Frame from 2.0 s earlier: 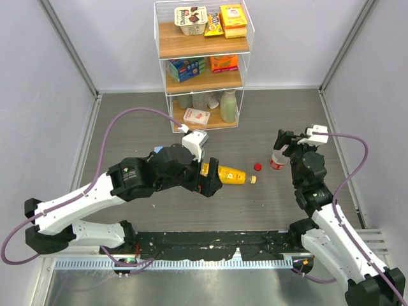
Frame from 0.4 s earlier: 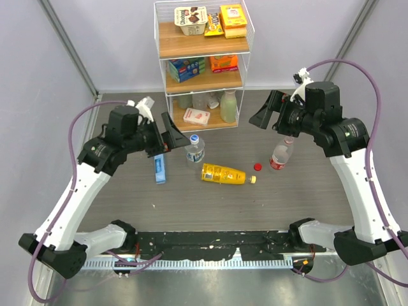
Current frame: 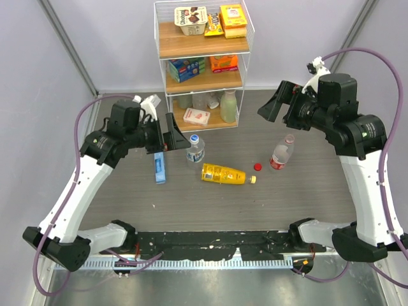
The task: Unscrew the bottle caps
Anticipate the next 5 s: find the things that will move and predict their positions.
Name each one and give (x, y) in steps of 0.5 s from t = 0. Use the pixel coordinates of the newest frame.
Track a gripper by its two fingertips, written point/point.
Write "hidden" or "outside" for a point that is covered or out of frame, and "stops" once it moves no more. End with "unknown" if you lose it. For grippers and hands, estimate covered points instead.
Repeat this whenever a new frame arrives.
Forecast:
yellow juice bottle: (226, 175) (226, 175) (226, 175) (226, 176) (221, 173) (213, 166) (203, 160) (186, 166) (191, 163) (195, 160) (198, 157)
yellow bottle cap: (253, 180) (253, 180) (253, 180) (254, 177) (246, 163) (236, 144) (223, 129) (196, 129) (201, 126) (205, 122) (214, 120)
robot's left gripper: (171, 148)/(190, 144) (203, 136)/(222, 145) (222, 160)/(234, 180) (215, 166)/(224, 186) (216, 177)/(220, 187) (223, 164)/(232, 174) (196, 165)/(207, 171) (186, 174)/(197, 177) (192, 170)/(203, 173) (196, 167)/(207, 170) (192, 165)/(207, 171)
robot's right gripper: (260, 111)/(283, 117) (262, 115)/(287, 120) (283, 119)/(311, 126) (287, 123)/(316, 130) (283, 117)/(310, 124) (276, 110)/(302, 117) (231, 102)/(250, 109) (202, 110)/(219, 120) (194, 116)/(210, 125) (197, 120)/(204, 124) (208, 115)/(214, 118)

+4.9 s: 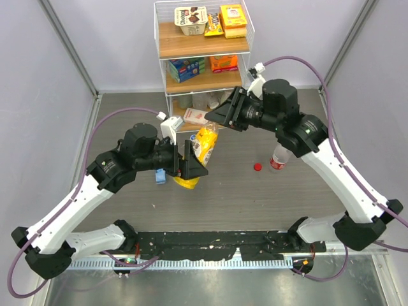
yellow juice bottle: (198, 157) (201, 157) (199, 157) (192, 156) (185, 155) (181, 156) (180, 157) (182, 159) (187, 166) (193, 173) (194, 171)
yellow bottle cap: (214, 120) (216, 119) (213, 118) (207, 118) (200, 118) (197, 120) (196, 121) (197, 123) (201, 127) (206, 131) (205, 127)
robot's left gripper: (191, 166)/(207, 171) (198, 168)/(208, 174) (194, 169)/(203, 175) (175, 164)/(188, 170) (170, 163)/(184, 169) (172, 166)/(186, 172) (172, 167)/(186, 173) (172, 168)/(187, 174) (185, 173)/(196, 180) (195, 182)/(201, 191) (195, 181)/(202, 189)
robot's right gripper: (207, 116)/(213, 119) (209, 115)/(215, 116) (207, 106)/(218, 109) (194, 98)/(211, 106) (181, 109)/(199, 116) (187, 110)/(198, 115) (188, 115)/(196, 118) (188, 116)/(195, 118) (191, 117)/(196, 116) (193, 125)/(195, 121) (196, 121)/(200, 115)

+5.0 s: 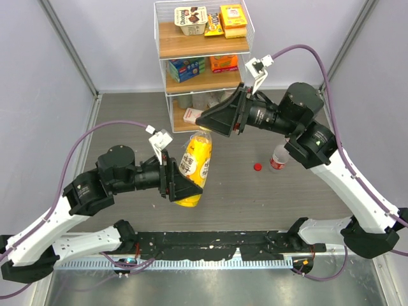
yellow juice bottle: (194, 170) (194, 161) (195, 150) (197, 145) (197, 147) (196, 149) (196, 150) (197, 152) (200, 154) (205, 154) (203, 156)
yellow bottle cap: (205, 127) (205, 122) (207, 112) (209, 108) (210, 111) (209, 112) (209, 113) (212, 115) (211, 114) (213, 111) (213, 115)
robot's left gripper: (195, 181)/(202, 188) (189, 175)/(201, 179) (184, 158)/(199, 161) (186, 158)/(202, 163) (185, 159)/(202, 164) (183, 159)/(200, 164) (184, 160)/(201, 165) (184, 160)/(200, 165) (192, 165)/(207, 171) (202, 163)/(215, 171) (196, 168)/(210, 175)
robot's right gripper: (197, 119)/(202, 112) (203, 94)/(221, 96) (201, 99)/(222, 106) (202, 102)/(218, 108) (202, 107)/(214, 111) (200, 110)/(208, 113) (199, 108)/(207, 112) (201, 109)/(208, 112) (203, 110)/(207, 111) (205, 105)/(205, 103) (210, 84)/(218, 87)

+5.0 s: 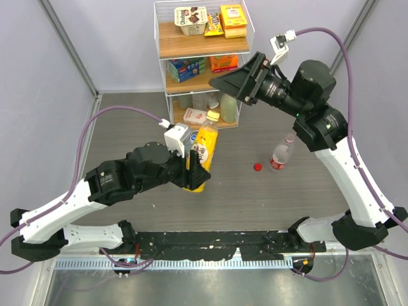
yellow bottle cap: (213, 115) (217, 114) (215, 115) (218, 118) (217, 118) (210, 116) (212, 118) (217, 118) (222, 118) stops
robot's left gripper: (196, 168)/(210, 174) (191, 163)/(207, 169) (188, 163)/(205, 168) (188, 163)/(205, 169) (193, 166)/(208, 173) (196, 167)/(210, 174) (198, 169)/(212, 175) (193, 171)/(208, 177) (195, 164)/(212, 172) (191, 162)/(208, 170) (190, 164)/(207, 171)
robot's right gripper: (210, 81)/(220, 86) (201, 102)/(219, 110) (206, 109)/(218, 114) (209, 111)/(216, 115) (209, 111)/(214, 113) (200, 108)/(201, 107) (201, 109)/(206, 107) (213, 87)/(230, 93) (209, 106)/(230, 112) (215, 109)/(232, 114) (216, 112)/(225, 116)

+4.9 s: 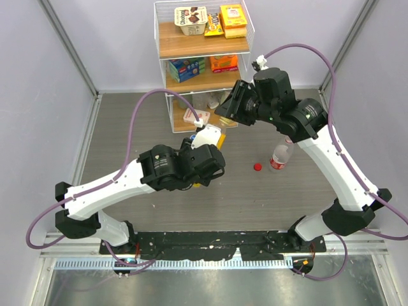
yellow juice bottle: (210, 156) (208, 156) (204, 158) (202, 161) (204, 165) (209, 167) (206, 170) (203, 163) (210, 158) (208, 159) (206, 161)
yellow bottle cap: (225, 120) (223, 120) (219, 121) (214, 123) (212, 124) (215, 126) (216, 130) (214, 124) (225, 121) (223, 121) (221, 123)
robot's left gripper: (190, 164)/(207, 171) (188, 163)/(205, 170) (188, 164)/(205, 171) (186, 172)/(202, 178) (200, 176)/(215, 184) (209, 179)/(221, 188) (201, 182)/(214, 190) (192, 172)/(208, 179) (195, 167)/(212, 174) (192, 168)/(209, 175) (192, 169)/(209, 175)
robot's right gripper: (216, 112)/(226, 116) (214, 114)/(225, 118) (213, 115)/(221, 118) (204, 120)/(210, 121) (203, 120)/(204, 118) (208, 123)/(206, 119) (220, 99)/(222, 96) (221, 83)/(235, 90) (212, 108)/(229, 115) (217, 115)/(224, 119) (216, 116)/(222, 119)

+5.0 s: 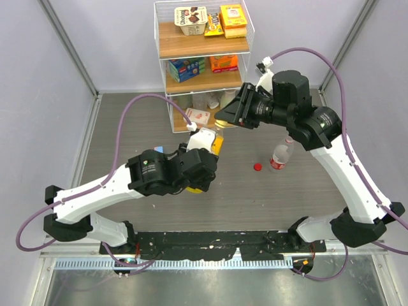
yellow juice bottle: (206, 161) (203, 164) (206, 170) (203, 168) (202, 166) (210, 169) (213, 169) (228, 159) (238, 150) (240, 145) (242, 144)
yellow bottle cap: (221, 123) (210, 123) (230, 147) (261, 198) (260, 188) (256, 183) stops
robot's left gripper: (191, 169)/(208, 176) (196, 174)/(211, 181) (205, 183)/(217, 192) (200, 182)/(214, 190) (198, 179)/(212, 186) (205, 180)/(220, 188) (201, 176)/(224, 188) (187, 172)/(211, 183) (179, 176)/(204, 186) (178, 178)/(203, 187) (176, 180)/(201, 189)
robot's right gripper: (216, 117)/(222, 119) (204, 116)/(207, 116) (211, 125)/(211, 125) (221, 118)/(220, 112) (215, 126)/(221, 120) (213, 133)/(217, 131) (214, 134)/(217, 132) (227, 129)/(234, 128) (248, 120)/(257, 118) (245, 119)/(253, 114) (241, 137)/(249, 133)

